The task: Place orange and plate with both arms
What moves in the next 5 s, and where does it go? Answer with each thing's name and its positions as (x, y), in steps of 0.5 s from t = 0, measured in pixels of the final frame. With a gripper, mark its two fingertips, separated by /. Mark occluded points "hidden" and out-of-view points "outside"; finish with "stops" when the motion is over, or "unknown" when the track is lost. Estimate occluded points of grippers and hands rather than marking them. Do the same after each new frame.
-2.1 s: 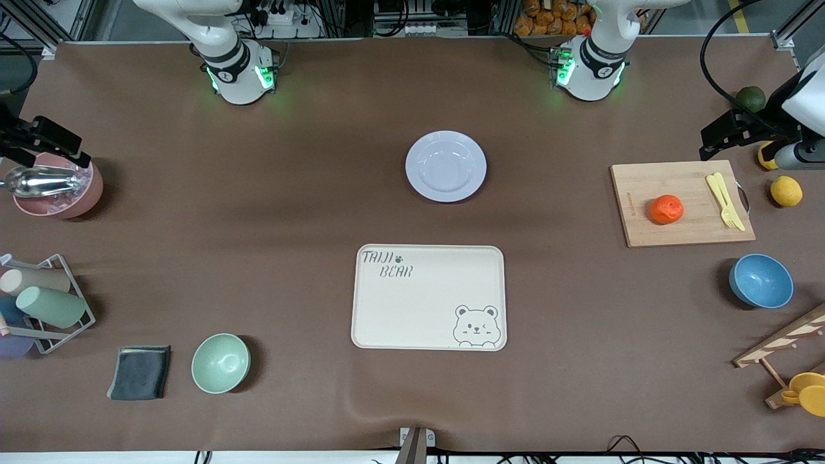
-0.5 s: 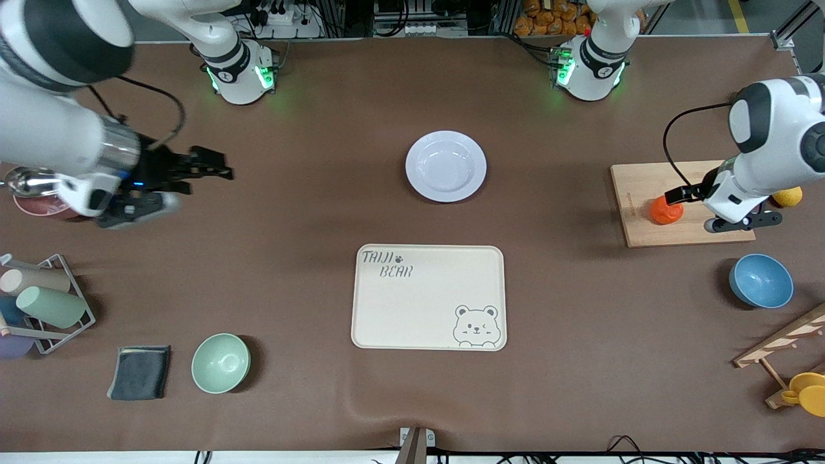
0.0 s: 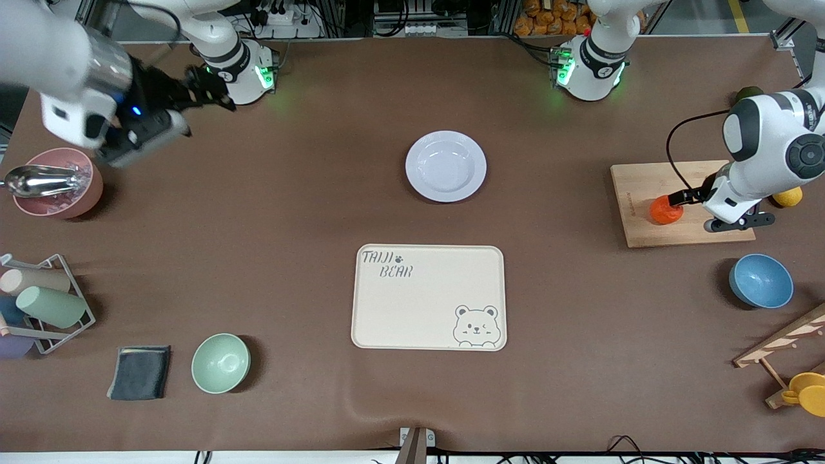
orange: (666, 209) (666, 209) (666, 209) (663, 211) (662, 215) (629, 224) (562, 220) hidden hidden hidden (443, 170)
robot's left gripper: (674, 204)/(710, 198) (666, 207)/(700, 201) (654, 211)/(686, 205) (649, 212)/(680, 207) (654, 216)/(677, 212) (619, 229)/(644, 228) (528, 215)/(553, 210) (447, 171)/(472, 164) (432, 165)/(454, 157) (428, 178)/(456, 166) (458, 198)/(490, 181)
robot's right gripper: (192, 130)/(233, 106) (207, 161)/(246, 142) (242, 157)/(281, 133) (255, 167)/(294, 142) (268, 186)/(305, 164) (277, 194)/(313, 175) (292, 189)/(325, 172) (313, 176)/(342, 164) (339, 162)/(364, 150) (361, 167)/(382, 156) (382, 166)/(402, 155)

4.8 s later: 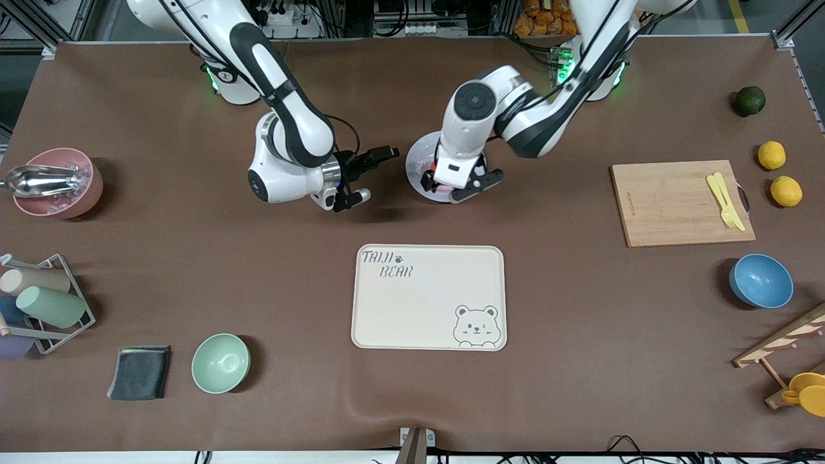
orange: (443, 170) (443, 170) (443, 170) (446, 170) (453, 170) (463, 182) (466, 218) (457, 255) (444, 274) (431, 292) (431, 293)
white plate: (446, 166) (446, 166) (446, 166) (448, 166) (455, 166) (465, 178) (469, 214) (461, 251) (447, 270) (433, 288) (433, 289)
robot's left gripper: (434, 189)/(464, 174) (509, 207)/(543, 185) (553, 218)/(593, 198) (618, 225)/(664, 209) (678, 216)/(728, 207) (720, 182)/(774, 178) (721, 167)/(775, 165) (711, 163)/(766, 163) (698, 153)/(753, 156) (698, 152)/(752, 150) (698, 149)/(751, 145)
robot's right gripper: (377, 163)/(397, 152) (393, 165)/(414, 155) (404, 165)/(424, 156) (415, 165)/(431, 157) (427, 163)/(429, 162) (439, 172)/(441, 171) (440, 204)/(442, 203) (430, 245)/(432, 245) (406, 276)/(408, 276) (400, 277)/(411, 276) (348, 292)/(370, 282)

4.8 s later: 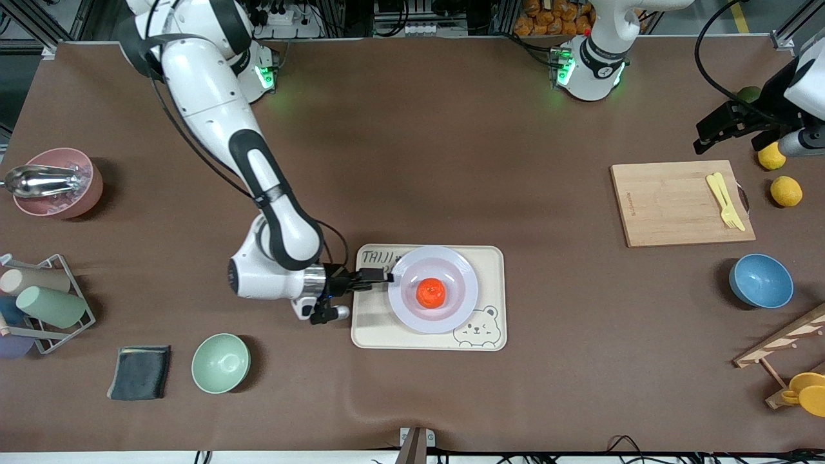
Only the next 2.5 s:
robot's right gripper: (370, 287)/(390, 279) (317, 283)/(341, 266) (216, 255)/(248, 230) (93, 219)/(138, 201) (62, 183)/(110, 186) (45, 162)/(94, 170)

